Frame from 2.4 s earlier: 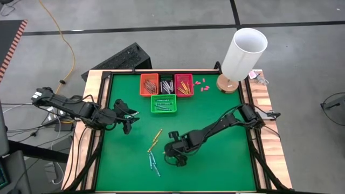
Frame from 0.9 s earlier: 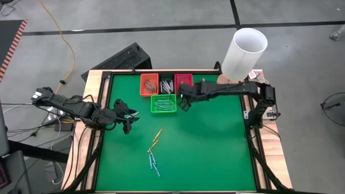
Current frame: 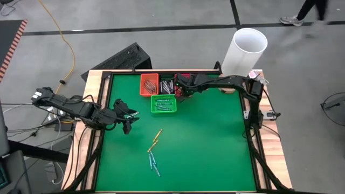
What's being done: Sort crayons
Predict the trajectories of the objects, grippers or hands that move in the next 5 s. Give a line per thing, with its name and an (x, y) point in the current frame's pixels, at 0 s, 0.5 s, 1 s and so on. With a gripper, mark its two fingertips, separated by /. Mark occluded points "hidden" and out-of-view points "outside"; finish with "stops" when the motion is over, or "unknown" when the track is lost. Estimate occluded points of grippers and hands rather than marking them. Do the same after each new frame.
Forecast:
robot's right gripper: (185, 91)/(186, 91) (184, 91)/(186, 89) (165, 127)/(164, 124) (158, 135)/(157, 132) (157, 135)/(156, 132) (160, 136)/(158, 134) (159, 133)/(159, 133) (154, 123)/(155, 123) (176, 88)/(176, 88) (188, 81)/(188, 81) (184, 81)/(184, 81)

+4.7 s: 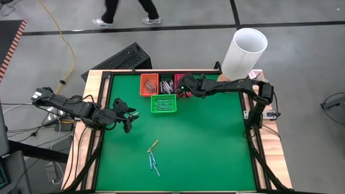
robot's right gripper: (187, 81)/(187, 81) (185, 83)/(185, 83) (185, 82)/(185, 82) (184, 82)/(186, 81) (178, 84)/(180, 81) (161, 115)/(161, 112) (153, 134)/(152, 130) (150, 144)/(149, 141) (154, 146)/(152, 143) stops

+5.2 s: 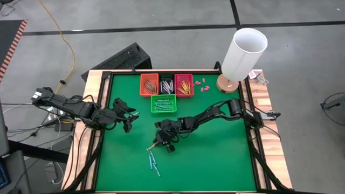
yellow crayon: (153, 146) (151, 144) (150, 143) (147, 133) (154, 119) (160, 104) (173, 92) hidden (182, 87) stops
robot's right gripper: (155, 145)/(154, 142) (156, 143)/(155, 140) (154, 139)/(154, 139) (150, 132)/(150, 132) (152, 121)/(153, 121) (163, 106)/(163, 106) (179, 89)/(179, 89) (189, 80)/(189, 80) (187, 81)/(187, 81) (185, 81)/(188, 79) (175, 101)/(176, 98)

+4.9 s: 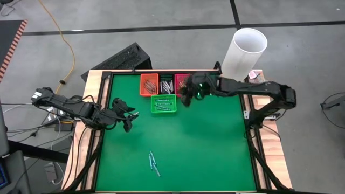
robot's right gripper: (177, 90)/(179, 87) (165, 159)/(164, 155) (148, 169)/(147, 165) (148, 161)/(148, 157) (148, 147)/(149, 143) (151, 149)/(152, 146) (153, 154)/(154, 151) stops

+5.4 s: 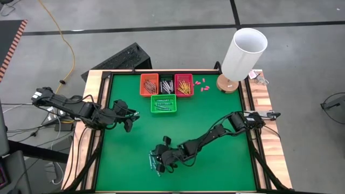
light blue crayon: (153, 157) (153, 157) (153, 157) (153, 157) (155, 152) (160, 145) (162, 143) (161, 143) (162, 143) stops
robot's right gripper: (151, 155)/(152, 151) (154, 152)/(156, 148) (147, 158)/(147, 154) (150, 158)/(150, 155) (155, 152)/(156, 148) (160, 145)/(162, 141) (167, 141)/(170, 138) (159, 140)/(161, 137) (157, 141)/(160, 138) (156, 142)/(159, 139) (164, 143)/(166, 140)

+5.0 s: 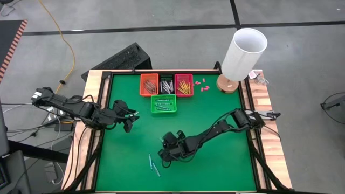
robot's right gripper: (164, 143)/(166, 140) (170, 142)/(172, 139) (170, 143)/(171, 140) (165, 142)/(165, 138) (168, 139)/(169, 133) (164, 140)/(166, 133) (166, 141)/(167, 136) (164, 138)/(164, 138) (155, 120)/(155, 120) (165, 101)/(166, 101) (166, 102)/(167, 99)

